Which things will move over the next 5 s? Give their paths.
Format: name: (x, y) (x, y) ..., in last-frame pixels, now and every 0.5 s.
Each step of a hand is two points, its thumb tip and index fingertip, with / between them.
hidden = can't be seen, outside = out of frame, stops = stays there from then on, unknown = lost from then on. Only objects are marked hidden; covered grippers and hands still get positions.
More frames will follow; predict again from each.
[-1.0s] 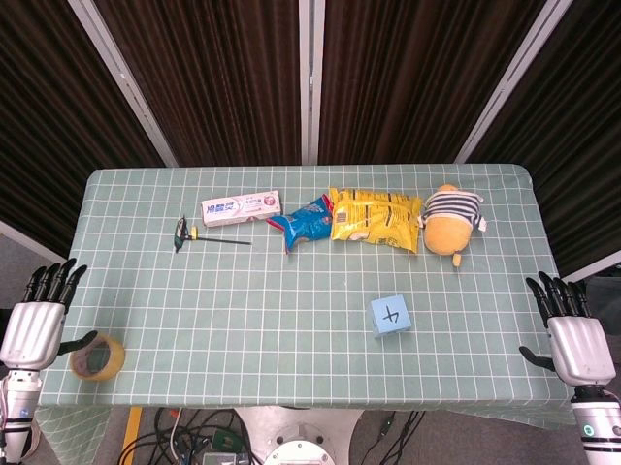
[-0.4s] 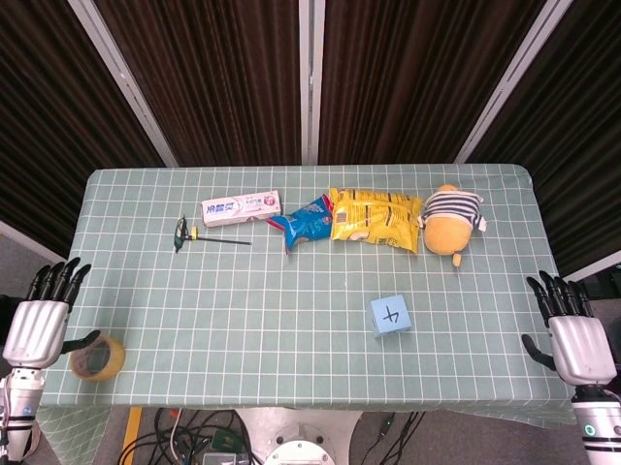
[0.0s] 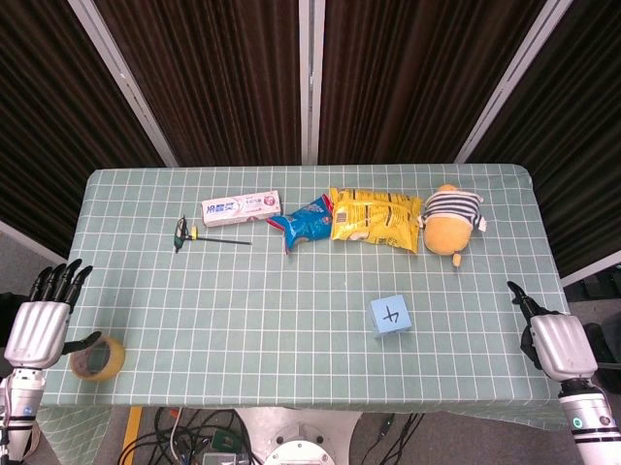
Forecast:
light blue cube marked 4: (390, 317) (390, 317) (390, 317) (385, 314) (374, 314) (371, 316) (360, 321) (363, 325) (369, 325) stops
right robot hand: (525, 335)/(508, 282) (488, 334)/(463, 289) (442, 332)/(415, 302) (423, 325)/(398, 296) (405, 321)/(376, 293) (396, 319)/(369, 294) (380, 322)/(351, 299) (385, 324)/(356, 301) (389, 325)/(360, 304) (383, 324)/(354, 304) (377, 323)/(350, 307)

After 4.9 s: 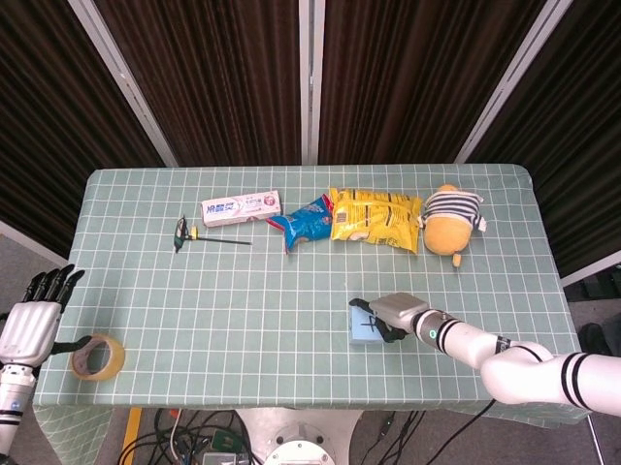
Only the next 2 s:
light blue cube marked 4: (369, 325) (372, 336) (376, 345) (381, 354) (383, 356)
right robot hand: (377, 322)/(349, 303) (376, 329)/(351, 323) (375, 334)/(355, 336) (377, 340)/(365, 352) (376, 350)/(369, 366)

